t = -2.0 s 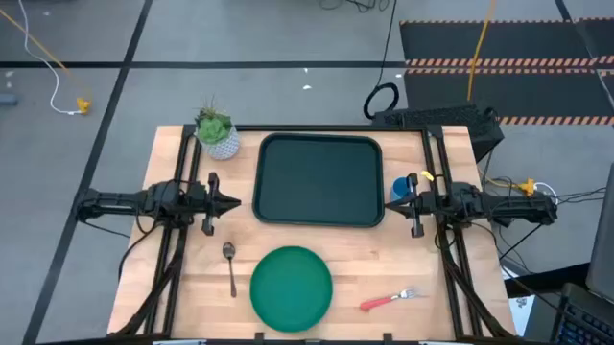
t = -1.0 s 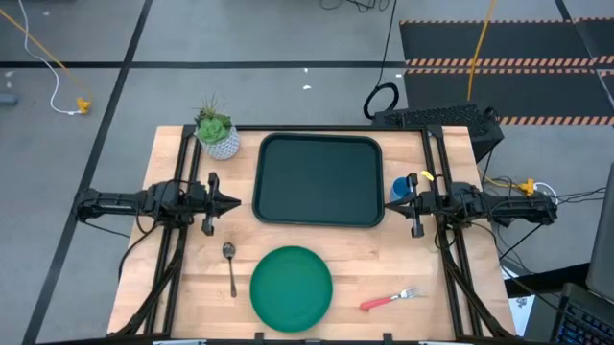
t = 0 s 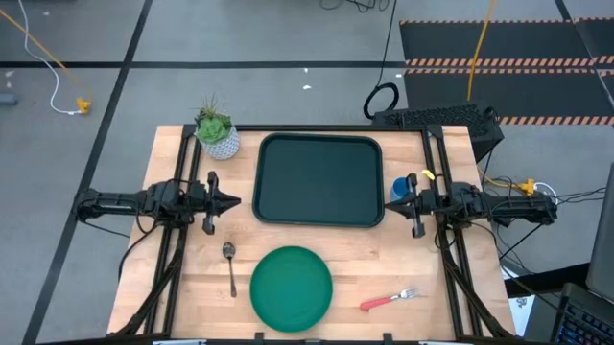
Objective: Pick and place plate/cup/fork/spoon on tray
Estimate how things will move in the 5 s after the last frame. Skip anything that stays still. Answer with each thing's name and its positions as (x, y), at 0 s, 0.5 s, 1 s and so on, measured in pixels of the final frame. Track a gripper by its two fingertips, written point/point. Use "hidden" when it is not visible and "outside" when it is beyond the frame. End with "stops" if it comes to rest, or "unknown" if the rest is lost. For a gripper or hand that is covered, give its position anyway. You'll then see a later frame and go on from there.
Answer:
robot's right gripper: (383, 208)/(383, 208) (394, 200)/(394, 200) (420, 174)/(420, 174) (395, 170)/(395, 170) (394, 193)/(396, 189) (404, 209)/(405, 199) (399, 205)/(401, 192) (399, 203)/(400, 192) (399, 202)/(400, 197) (401, 202)/(401, 202) (403, 195)/(403, 195)

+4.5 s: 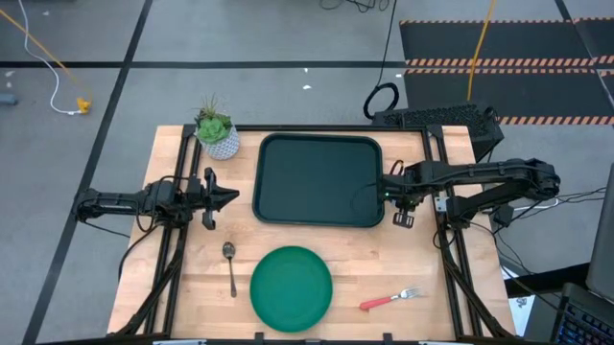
blue cup: hidden hidden hidden (376, 167) (373, 152) (370, 137) (367, 131) (365, 138) (365, 143) stops
robot's right gripper: (401, 202)/(401, 202) (403, 195)/(403, 195) (400, 181)/(400, 181) (377, 170)/(377, 170) (375, 138)/(375, 138) (376, 130)/(376, 130) (368, 134)/(368, 134) (367, 145)/(367, 145) (364, 149)/(364, 149) stops

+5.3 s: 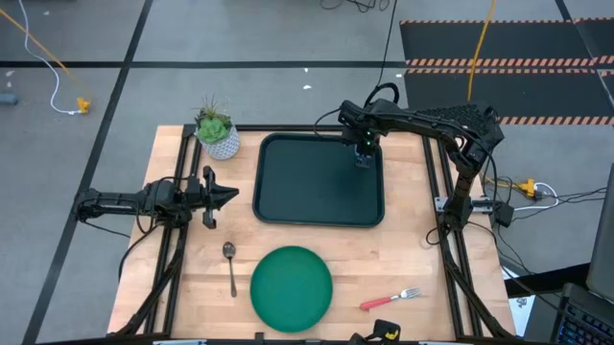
robot's left gripper: (238, 191)/(239, 192) (239, 191)/(239, 192) (238, 191)/(239, 192) (236, 184)/(237, 185) (253, 193)/(253, 195) (266, 240)/(265, 244) (264, 284)/(259, 292) (258, 298)/(250, 307) (258, 299)/(248, 307) (257, 304)/(254, 306) (260, 302)/(260, 302)
robot's right gripper: (363, 152)/(363, 152) (362, 153)/(362, 151) (361, 151)/(363, 143) (362, 148)/(367, 137) (359, 174)/(363, 161) (352, 211)/(355, 198) (348, 227)/(349, 214) stops

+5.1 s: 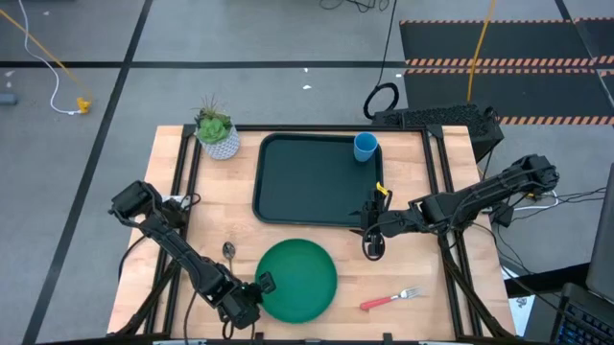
green plate: (296, 281) (312, 272) (317, 244) (324, 205) (322, 183) (324, 183) (326, 184) (328, 183) stops
robot's left gripper: (263, 301)/(263, 302) (276, 295)/(276, 295) (282, 268)/(282, 268) (294, 232)/(294, 232) (298, 212)/(298, 213) (302, 208)/(302, 208) (305, 212)/(305, 212) (308, 210)/(307, 210) (308, 201)/(306, 205) (308, 195)/(305, 203) (307, 198)/(307, 208)
robot's right gripper: (349, 228)/(349, 214) (353, 227)/(353, 213) (367, 214)/(369, 202) (375, 208)/(377, 197) stops

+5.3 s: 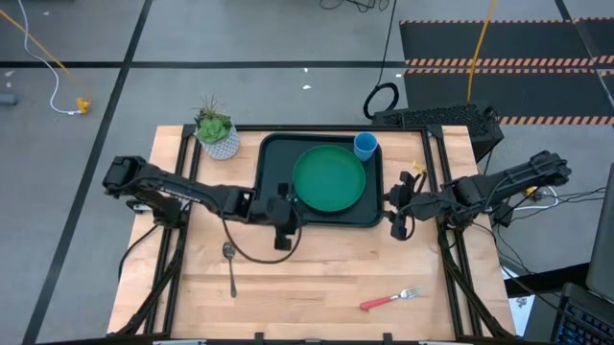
fork with pink handle: (390, 299) (390, 299) (390, 299) (390, 299) (390, 299) (390, 298) (385, 292) (373, 279) (356, 258) (347, 236) (343, 228)
robot's left gripper: (307, 212)/(307, 222) (303, 218)/(302, 228) (305, 216)/(305, 226) (306, 216)/(306, 226) (308, 216)/(308, 226) (308, 216)/(308, 226) (308, 216)/(308, 226) (318, 217)/(318, 228) (332, 234)/(331, 251) (326, 223)/(329, 246) (321, 215)/(325, 236)
robot's right gripper: (374, 210)/(376, 199) (374, 247)/(374, 236) (387, 279)/(385, 268) (390, 301)/(387, 289) (393, 309)/(390, 297) (392, 303)/(390, 296) (387, 296)/(387, 294) (373, 280)/(373, 279) (355, 261)/(355, 260) (346, 234)/(346, 233) (339, 227)/(339, 225)

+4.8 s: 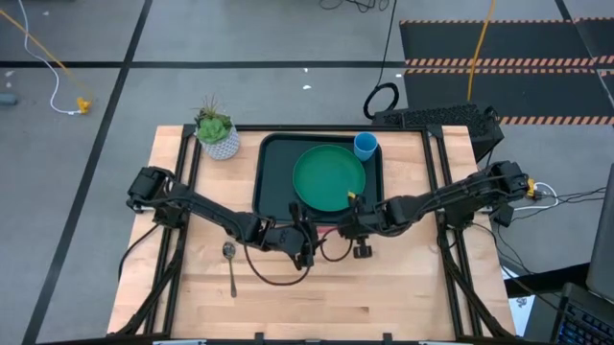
fork with pink handle: (344, 228) (340, 227) (338, 226) (338, 226) (338, 226) (322, 214) (307, 203) (284, 183) (272, 172) (275, 171) (284, 174)
robot's left gripper: (322, 219)/(325, 239) (319, 215)/(322, 237) (320, 218)/(322, 232) (321, 222)/(321, 229) (320, 225)/(321, 230) (317, 225)/(318, 229) (298, 207)/(299, 212) (273, 189)/(276, 192) (260, 177)/(263, 179) (269, 179)/(272, 181) (280, 180)/(284, 181)
robot's right gripper: (342, 228)/(342, 227) (334, 226)/(334, 225) (332, 226)/(332, 225) (332, 226)/(332, 225) (332, 227)/(332, 225) (332, 226)/(332, 215) (348, 220)/(348, 207) stops

